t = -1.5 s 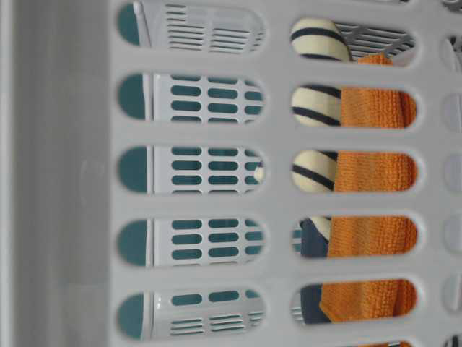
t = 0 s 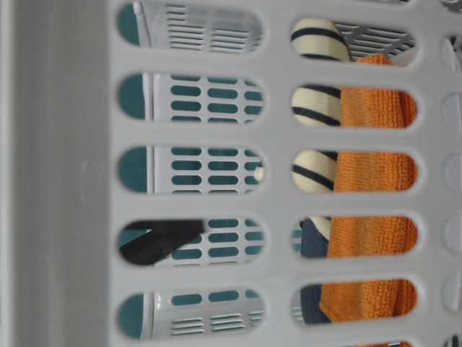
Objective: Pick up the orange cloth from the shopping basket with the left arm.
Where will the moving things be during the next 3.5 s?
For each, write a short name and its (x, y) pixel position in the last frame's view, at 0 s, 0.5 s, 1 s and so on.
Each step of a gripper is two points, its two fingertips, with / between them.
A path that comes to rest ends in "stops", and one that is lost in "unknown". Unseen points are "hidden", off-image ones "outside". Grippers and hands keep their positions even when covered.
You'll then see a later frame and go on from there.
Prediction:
orange cloth: (375, 201) (375, 201) (380, 204) (250, 203) hidden hidden hidden hidden
gripper: (206, 226)/(202, 214) (346, 215)/(324, 198) (416, 215)/(409, 192) (264, 207)/(267, 190) outside outside outside outside

